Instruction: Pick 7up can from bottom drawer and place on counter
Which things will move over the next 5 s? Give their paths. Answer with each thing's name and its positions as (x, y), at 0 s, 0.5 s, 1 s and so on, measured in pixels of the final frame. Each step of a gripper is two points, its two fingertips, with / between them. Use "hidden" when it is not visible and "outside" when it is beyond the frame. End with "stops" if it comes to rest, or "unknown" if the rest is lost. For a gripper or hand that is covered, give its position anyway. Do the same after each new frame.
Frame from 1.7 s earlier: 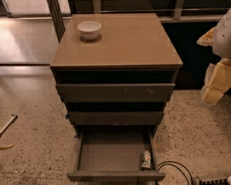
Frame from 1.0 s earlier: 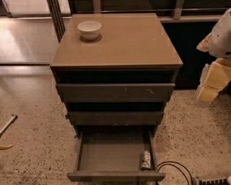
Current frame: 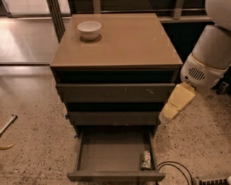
robot gripper: (163, 121)/(196, 89) (157, 126)/(207, 104) (151, 137)/(209, 130) (143, 154)/(204, 162) (133, 165)/(192, 177) (127, 168)/(183, 181) (127, 165)/(181, 180) (125, 160)/(177, 175) (120, 150)/(164, 163) (115, 144)/(152, 153) (117, 145)/(150, 152)

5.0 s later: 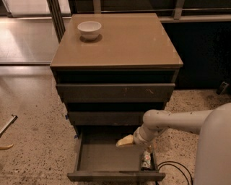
robot gripper: (117, 145)/(150, 152) (122, 147)/(152, 153) (126, 148)/(153, 155) (126, 148)/(152, 155) (126, 149)/(151, 157) (126, 150)/(150, 159) (126, 151)/(149, 160) (127, 150)/(149, 160) (127, 150)/(149, 160) (129, 150)/(150, 161) (128, 151)/(151, 161)

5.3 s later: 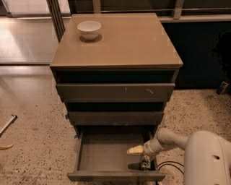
7up can: (146, 160) (146, 160) (146, 160) (146, 160) (146, 160) (146, 160) (146, 160) (145, 160) (144, 160) (141, 161) (133, 161)
robot gripper: (127, 152)/(151, 161) (126, 153)/(149, 161) (125, 154)/(148, 162) (126, 153)/(149, 162) (127, 153)/(150, 162) (127, 153)/(151, 161) (127, 154)/(152, 161) (126, 154)/(151, 161) (125, 154)/(149, 162) (126, 156)/(146, 162) (130, 160)/(139, 163)

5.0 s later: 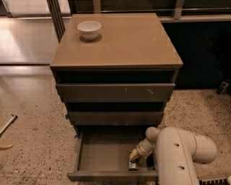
7up can: (133, 161) (131, 161) (131, 161) (132, 162) (131, 162) (130, 162) (131, 162) (130, 162) (129, 162) (132, 161) (139, 160)
robot gripper: (130, 160)/(139, 163) (129, 160)/(137, 163) (129, 160)/(137, 163) (125, 159)/(142, 164) (120, 157)/(145, 165) (118, 159)/(142, 165) (117, 161)/(140, 166) (121, 162)/(136, 166) (122, 162)/(134, 165) (127, 161)/(138, 164) (134, 158)/(146, 161)

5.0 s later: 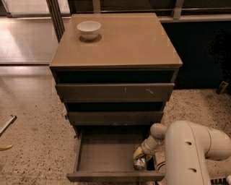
7up can: (139, 160) (152, 152) (164, 145) (176, 137) (191, 124) (201, 115) (201, 116) (201, 103) (201, 82) (187, 61) (170, 48)
robot gripper: (134, 158)/(146, 161) (146, 152)/(158, 154) (157, 146)/(168, 147) (169, 138)/(180, 139) (183, 126)/(194, 128) (192, 117)/(203, 119) (192, 117)/(203, 120) (192, 105)/(204, 108) (189, 85)/(201, 88) (175, 64)/(188, 66) (160, 51)/(173, 53)

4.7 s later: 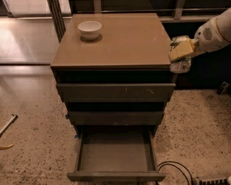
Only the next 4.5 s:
7up can: (180, 55) (164, 44) (152, 39) (142, 37) (131, 34) (126, 34) (122, 35) (120, 38) (121, 43) (122, 47)
robot gripper: (170, 57)/(182, 60) (154, 47)/(168, 49) (143, 41)/(157, 44) (133, 38)/(147, 42) (122, 36)/(137, 41) (118, 35)/(132, 41) (114, 36)/(128, 41) (110, 37)/(128, 43) (106, 36)/(136, 44) (103, 35)/(141, 45)

